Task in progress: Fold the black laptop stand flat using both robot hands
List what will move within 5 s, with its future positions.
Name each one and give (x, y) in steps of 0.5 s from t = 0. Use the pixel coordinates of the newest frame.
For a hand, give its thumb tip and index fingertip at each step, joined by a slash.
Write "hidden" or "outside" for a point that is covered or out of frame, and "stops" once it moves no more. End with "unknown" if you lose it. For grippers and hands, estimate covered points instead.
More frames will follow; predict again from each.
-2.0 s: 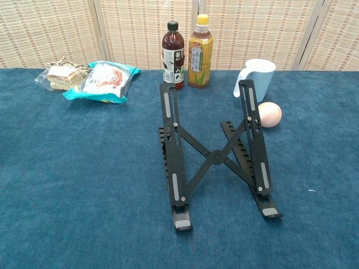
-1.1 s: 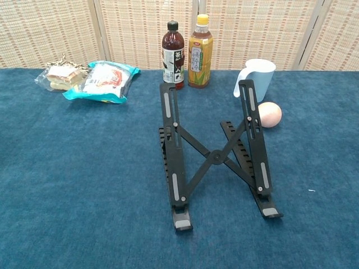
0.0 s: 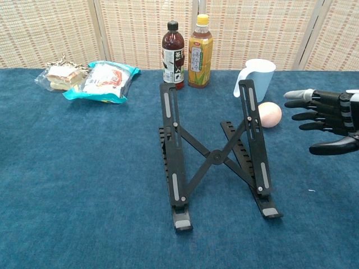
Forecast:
black laptop stand: (215, 155) (215, 155) (215, 155) (193, 156) (168, 158) (157, 160) (157, 160) (157, 160) (156, 160) (154, 169) (153, 178)
right robot hand: (310, 150)/(285, 95) (288, 159)/(266, 114) (288, 172)/(265, 128) (258, 176)/(238, 132) (237, 180)/(216, 132) (245, 161)/(223, 115) (243, 122)/(228, 85) (206, 102)/(200, 73) (199, 81)/(187, 57) (232, 102)/(178, 62) (273, 134)/(181, 73)

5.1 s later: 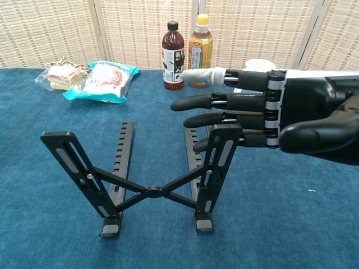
left robot hand: outside outside outside outside outside outside (16, 154)/(48, 119) (38, 183)/(76, 150) (52, 197)/(91, 165) (63, 209)/(103, 173) (69, 217)/(110, 180)
right robot hand: (282, 140)/(182, 75) (261, 117)/(189, 68) (224, 139)/(178, 94) (220, 168)/(179, 128) (228, 146)/(188, 112) (245, 96)/(200, 68) (266, 47)/(220, 25) (269, 63)/(223, 40) (270, 71)/(224, 47) (275, 73)/(228, 49) (273, 76)/(227, 52)

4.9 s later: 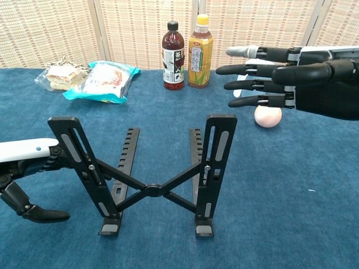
black laptop stand: (153, 178) (153, 179) (153, 179) (153, 179) (153, 179) (154, 170) (158, 175) stops
left robot hand: (68, 216)/(109, 179) (70, 222)/(112, 185) (56, 176)/(90, 142) (32, 135)/(57, 103) (11, 118)/(32, 86) (4, 109)/(23, 77) (11, 103)/(31, 72) (57, 121)/(85, 82) (89, 140)/(121, 93) (109, 150)/(141, 102) (111, 153)/(141, 106)
right robot hand: (273, 76)/(227, 52) (273, 79)/(227, 54) (277, 122)/(225, 74) (265, 156)/(208, 96) (223, 161)/(177, 102) (204, 135)/(185, 79) (215, 97)/(201, 25) (231, 129)/(185, 50) (236, 161)/(179, 91) (231, 180)/(175, 117) (222, 190)/(165, 132)

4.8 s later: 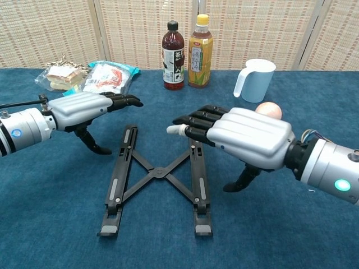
black laptop stand: (159, 177) (159, 177) (159, 177) (159, 177) (154, 173) (150, 171) stops
left robot hand: (111, 152)/(142, 105) (111, 155)/(140, 108) (114, 157)/(142, 110) (117, 157)/(144, 111) (118, 157)/(146, 112) (122, 159)/(149, 113) (109, 148)/(134, 100) (92, 137)/(115, 86) (77, 129)/(97, 78) (73, 129)/(93, 78) (72, 130)/(90, 78)
right robot hand: (224, 189)/(167, 130) (219, 191)/(163, 134) (217, 189)/(162, 136) (210, 192)/(156, 140) (200, 189)/(145, 136) (183, 181)/(130, 124) (181, 182)/(123, 124) (183, 183)/(117, 134) (187, 188)/(114, 159) (185, 196)/(113, 175) (178, 193)/(109, 173)

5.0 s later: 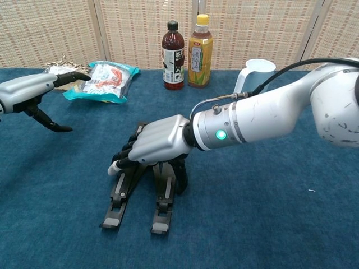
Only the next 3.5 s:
left robot hand: (72, 130)/(90, 78) (73, 131)/(92, 80) (75, 130)/(93, 79) (70, 127)/(89, 75) (51, 121)/(67, 67) outside outside outside
right robot hand: (178, 193)/(109, 173) (171, 187)/(106, 166) (162, 181)/(103, 161) (171, 165)/(113, 129) (224, 130)/(181, 73) (298, 113)/(277, 47) (358, 112)/(348, 45) outside

